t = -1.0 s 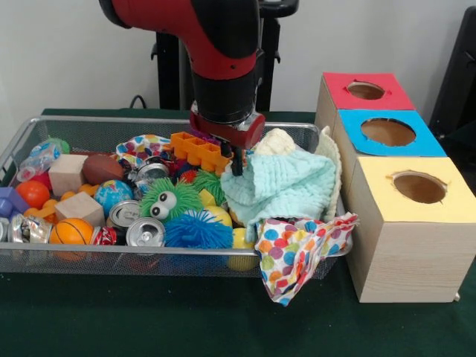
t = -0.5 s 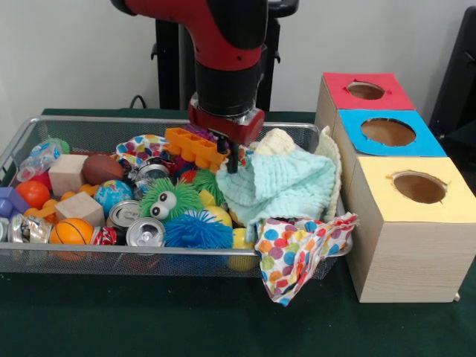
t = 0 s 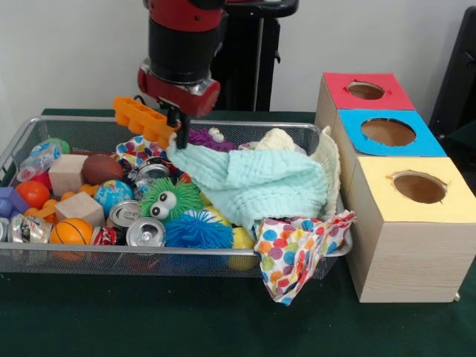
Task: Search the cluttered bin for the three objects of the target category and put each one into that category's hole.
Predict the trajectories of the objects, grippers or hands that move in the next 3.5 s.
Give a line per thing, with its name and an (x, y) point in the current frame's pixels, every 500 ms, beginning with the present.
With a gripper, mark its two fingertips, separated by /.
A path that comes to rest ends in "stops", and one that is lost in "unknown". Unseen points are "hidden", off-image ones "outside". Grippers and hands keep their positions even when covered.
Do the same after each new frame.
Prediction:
orange toy block: (146, 122) (99, 106) (54, 104) (22, 107) (14, 114) (30, 126) (46, 161) (53, 201)
light blue cloth: (258, 182) (218, 177) (179, 179) (150, 182) (141, 184) (145, 188) (153, 191) (159, 192)
gripper: (171, 145)/(171, 145) (126, 129)/(126, 129) (69, 128)/(69, 128) (38, 132)/(38, 132) (36, 139)/(36, 139) (54, 149)/(54, 149) (77, 161)/(60, 153) (82, 139)/(56, 129)

